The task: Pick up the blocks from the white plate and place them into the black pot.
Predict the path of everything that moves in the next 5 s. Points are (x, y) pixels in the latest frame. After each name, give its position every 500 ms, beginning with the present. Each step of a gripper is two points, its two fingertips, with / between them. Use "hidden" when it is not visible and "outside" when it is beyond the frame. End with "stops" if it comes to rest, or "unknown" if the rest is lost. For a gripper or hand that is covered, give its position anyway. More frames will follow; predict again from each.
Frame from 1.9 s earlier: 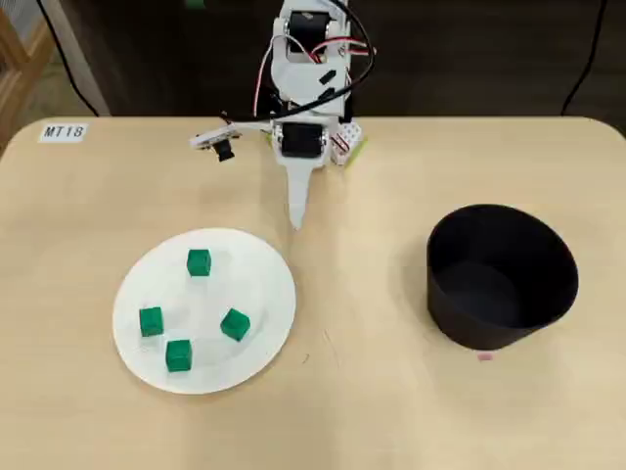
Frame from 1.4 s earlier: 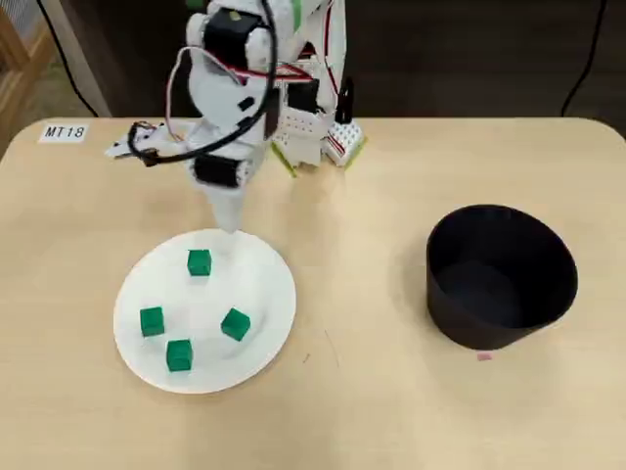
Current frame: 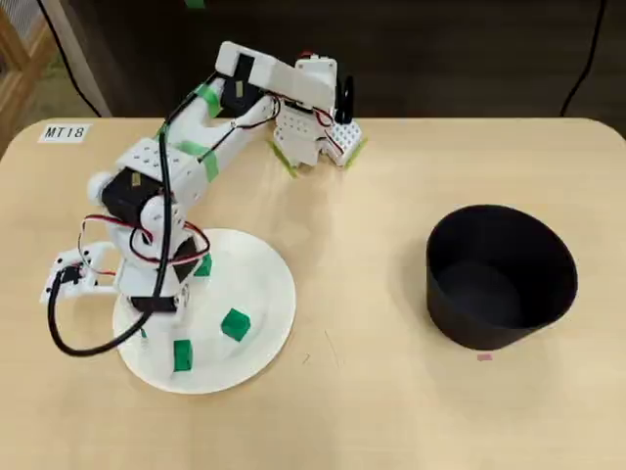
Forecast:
green block: (179, 355) (180, 355) (187, 353) (202, 351) (463, 198) (507, 226) (500, 275) (508, 284) stops
gripper: (182, 309)/(170, 372) (190, 322)/(180, 377) (188, 341)/(183, 357) (183, 354)/(176, 370) (484, 216)/(503, 220) (500, 240)/(517, 244) (484, 260)/(521, 273) (283, 263)/(283, 263) (193, 260)/(193, 260) (162, 300)/(139, 309) (165, 291)/(113, 314)

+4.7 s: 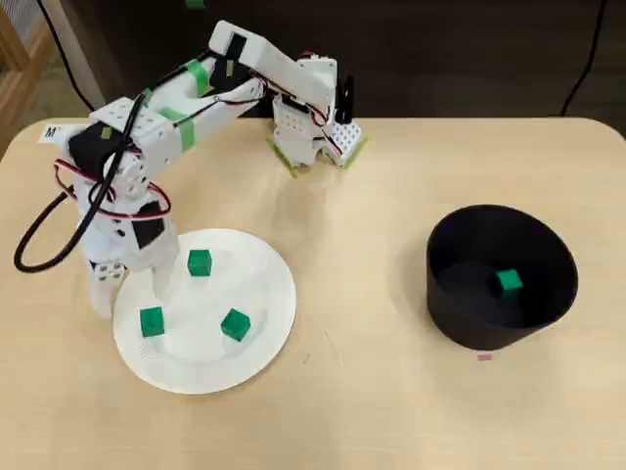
green block: (152, 321) (152, 321) (152, 321) (153, 322) (151, 327) (199, 360) (440, 226) (523, 239) (520, 271) (510, 303) (504, 322)
gripper: (155, 294)/(109, 313) (166, 290)/(114, 316) (177, 296)/(130, 324) (169, 312)/(141, 328) (158, 324)/(142, 333) (214, 355)/(208, 367) (469, 226)/(486, 234) (522, 248)/(540, 253) (507, 267)/(529, 273) (482, 261)/(483, 262) (323, 304)/(323, 304)

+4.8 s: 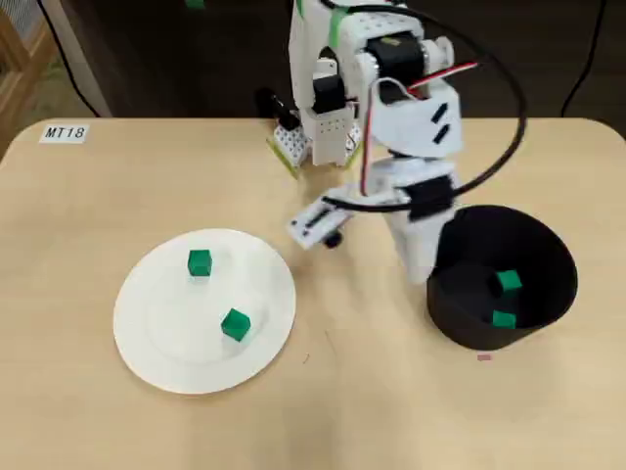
green block: (200, 262) (200, 262) (200, 262) (200, 262) (200, 262) (200, 262) (200, 261) (227, 260) (366, 265) (474, 263) (505, 263)
gripper: (411, 284)/(412, 284) (222, 286)/(222, 286) (215, 223)/(215, 223) (213, 226)/(213, 226) (206, 229)/(197, 258) (206, 234)/(190, 280) (208, 247)/(193, 289) (201, 253)/(195, 265) (257, 305)/(254, 316) (518, 250)/(535, 254) (493, 264)/(507, 269)

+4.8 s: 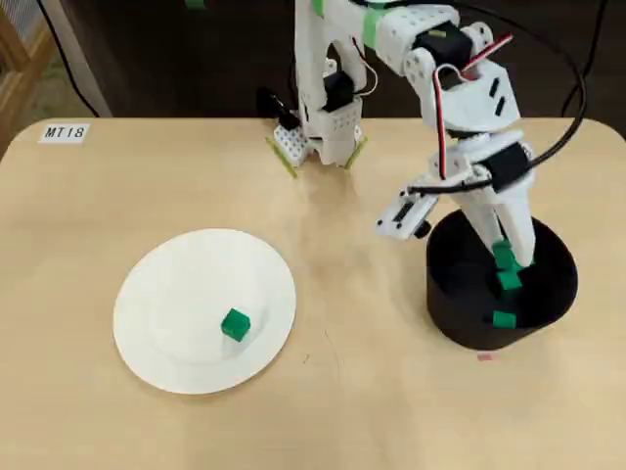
green block: (511, 255) (498, 275) hidden hidden hidden hidden hidden hidden hidden hidden hidden
green block: (236, 325) (236, 325) (236, 325) (236, 325) (236, 325) (236, 325) (236, 325) (236, 325) (235, 327) (233, 329) (198, 334)
gripper: (509, 259)/(524, 263) (489, 264)/(522, 274) (452, 272)/(452, 272) (250, 287)/(250, 287) (222, 283)/(222, 283) (236, 295)/(231, 304) (237, 298)/(216, 338) (245, 309)/(221, 347) (244, 325)/(222, 356) (238, 328)/(226, 342) (219, 327)/(207, 339)

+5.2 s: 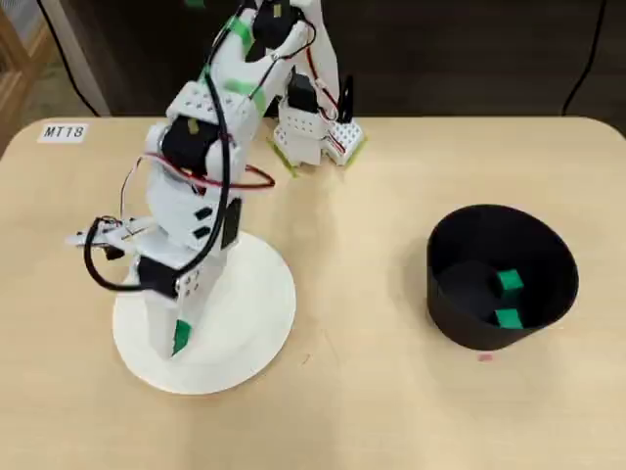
green block: (174, 337) (290, 264) (482, 220) (485, 237) (467, 293) stops
gripper: (182, 342)/(168, 353) (325, 278)/(322, 274) (520, 224)/(533, 219) (493, 244)/(506, 241) (475, 250)/(477, 249) (317, 243)/(317, 243) (316, 248)/(316, 248) stops

